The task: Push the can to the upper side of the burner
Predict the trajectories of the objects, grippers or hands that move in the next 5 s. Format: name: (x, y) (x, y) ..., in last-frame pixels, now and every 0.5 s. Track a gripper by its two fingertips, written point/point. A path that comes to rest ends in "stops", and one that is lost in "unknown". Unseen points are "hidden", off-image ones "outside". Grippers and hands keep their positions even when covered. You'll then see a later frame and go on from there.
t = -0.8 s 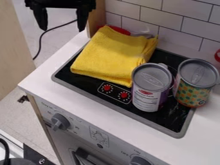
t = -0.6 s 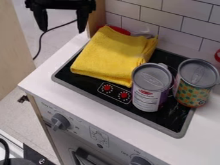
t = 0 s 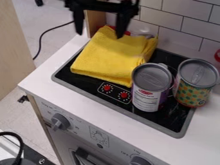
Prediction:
orange and green patterned can: (195, 83) (195, 83) (195, 83) (195, 83) (194, 82) (190, 77) (188, 69) (187, 63) (186, 59) stops
black robot gripper: (80, 35)/(119, 38) (153, 61)/(190, 59) (200, 89)/(219, 84) (193, 96)/(219, 91) (186, 104)/(219, 98) (179, 97)/(215, 93) (179, 84)/(213, 81) (180, 77)/(212, 73) (179, 72)/(210, 69) (177, 74)/(213, 72) (163, 70)/(200, 68)

